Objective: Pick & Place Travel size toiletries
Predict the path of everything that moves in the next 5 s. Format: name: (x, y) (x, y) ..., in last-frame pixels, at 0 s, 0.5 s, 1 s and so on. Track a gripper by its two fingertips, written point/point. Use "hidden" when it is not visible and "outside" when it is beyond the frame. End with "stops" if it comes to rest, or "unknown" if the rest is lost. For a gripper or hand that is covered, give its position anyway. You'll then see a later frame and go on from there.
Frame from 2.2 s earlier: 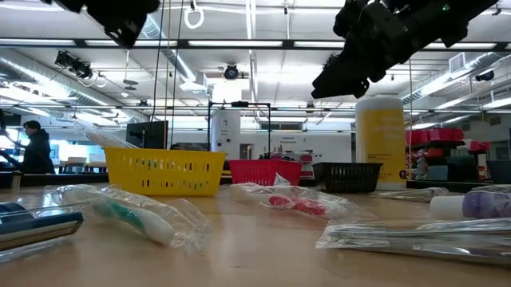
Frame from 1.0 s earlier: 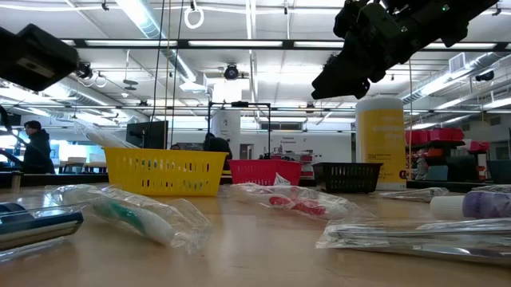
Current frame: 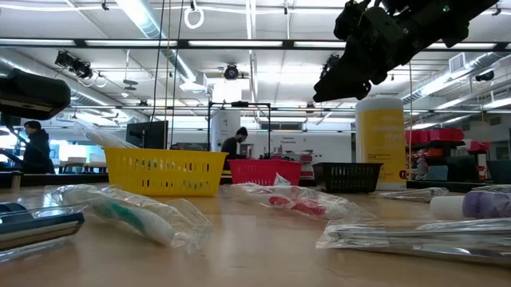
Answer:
white and red toothpaste tube: hidden hidden hidden hidden (112, 43) (153, 72) (166, 130) hidden hidden hidden hidden
robot's left gripper: outside outside outside outside (101, 56)/(96, 52) (145, 79)/(150, 79) (157, 136)/(163, 136) (150, 163)/(155, 164) (155, 166)/(161, 166) (155, 165)/(164, 165) (177, 149)/(185, 147)

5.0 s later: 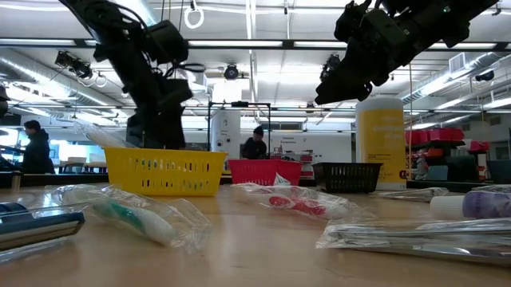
wrapped green toothbrush: (129, 214) (129, 214) (129, 214) (129, 214) (135, 209) (142, 205) (156, 177) (168, 130) (149, 136) (151, 158) (153, 161)
robot's left gripper: (177, 149)/(185, 147) (204, 127)/(208, 124) (203, 109)/(202, 102) (181, 83)/(169, 66) (112, 180)/(71, 173) (108, 217)/(76, 223) (142, 189)/(139, 190) (166, 113)/(165, 112) (146, 142)/(146, 142) (153, 158)/(151, 159) (170, 135)/(167, 135)
robot's right gripper: (318, 92)/(317, 101) (319, 91)/(317, 101) (318, 91)/(317, 101) (324, 85)/(322, 100) (324, 95)/(321, 109) (324, 103)/(322, 116) stops

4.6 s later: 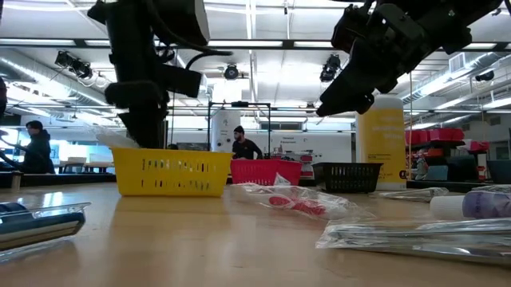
small clear plastic packet: (414, 194) (414, 194) (414, 194) (414, 194) (414, 194) (413, 194) (399, 194) (388, 193) (328, 163) (267, 134) hidden
robot's left gripper: (154, 160)/(152, 161) (175, 125)/(172, 125) (180, 89)/(176, 87) (188, 125)/(182, 123) (191, 129)/(186, 126) (191, 129)/(186, 126) (198, 123)/(194, 119) (187, 45)/(186, 38) (173, 33)/(174, 27) stops
robot's right gripper: (322, 100)/(318, 112) (325, 102)/(321, 116) (330, 104)/(325, 120) (344, 105)/(336, 120) (399, 169)/(403, 173) (403, 192)/(410, 196) (412, 209)/(412, 207) (391, 199)/(391, 199) (284, 102)/(286, 106) (260, 137)/(263, 139) (266, 164)/(271, 166)

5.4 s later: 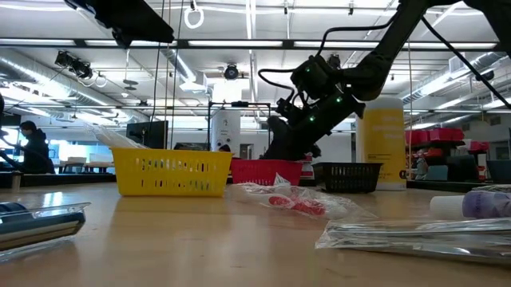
wrapped blue razor: (32, 227) (32, 227) (32, 227) (33, 226) (35, 221) (38, 216) (130, 144) (223, 71) (278, 28) stops
robot's left gripper: (173, 39)/(172, 33) (154, 69)/(146, 61) (66, 101)/(27, 87) outside outside outside (167, 160)/(161, 163) (256, 66)/(257, 64) (279, 34)/(281, 30) stops
robot's right gripper: (262, 162)/(270, 164) (257, 131)/(264, 136) (257, 120)/(263, 125) (256, 118)/(262, 123) (256, 118)/(262, 123) (256, 118)/(262, 123) (263, 110)/(263, 116) (323, 62)/(317, 70) (295, 20)/(291, 37) (287, 8)/(285, 24) (287, 13)/(285, 20)

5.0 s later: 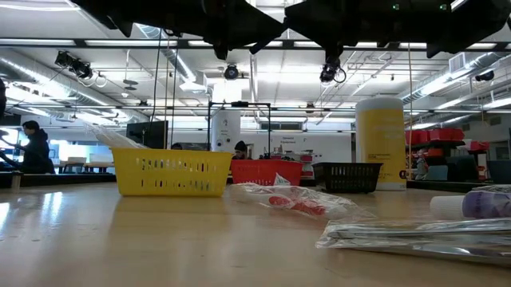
wrapped blue razor: (280, 26) (282, 39) (296, 67) (335, 124) (343, 153) (340, 164) (339, 169) hidden hidden hidden hidden
robot's left gripper: (281, 32)/(282, 29) (281, 33)/(282, 29) (272, 49)/(278, 43) (269, 61)/(275, 55) (268, 63)/(274, 57) (268, 65)/(273, 59) (267, 66)/(273, 60) (269, 72)/(269, 62) (290, 108)/(280, 101) (284, 198)/(261, 208) (254, 210)/(249, 211)
robot's right gripper: (287, 13)/(285, 21) (286, 15)/(286, 19) (294, 53)/(294, 55) (339, 129)/(341, 129) (337, 155)/(341, 154) (329, 164)/(339, 164) (330, 139)/(343, 143) (329, 117)/(334, 127) (337, 92)/(337, 107) (341, 92)/(340, 107) (342, 94)/(341, 109)

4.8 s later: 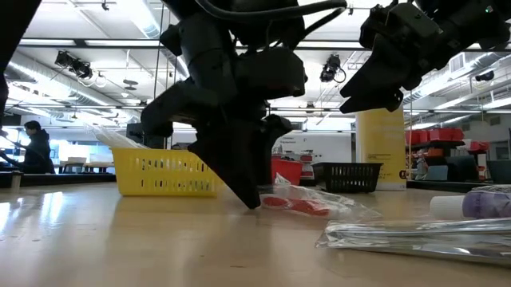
wrapped red toothbrush: (294, 203) (278, 191) (237, 176) (197, 160) (157, 144) (157, 152) stops
robot's left gripper: (261, 207)/(247, 211) (241, 197)/(238, 197) (187, 94)/(185, 93) (158, 121)/(157, 121) (156, 149)/(155, 149) (171, 144)/(167, 145) (226, 113)/(227, 111) (269, 107)/(280, 99) (273, 158)/(288, 154) (272, 173)/(287, 170) (271, 179)/(281, 177)
robot's right gripper: (342, 94)/(341, 109) (342, 95)/(341, 109) (342, 95)/(341, 109) (341, 94)/(341, 108) (340, 95)/(340, 108) (340, 94)/(340, 109) (340, 95)/(341, 109) (342, 98)/(343, 112) (344, 106)/(345, 118) (349, 113)/(349, 123) (350, 114)/(350, 124)

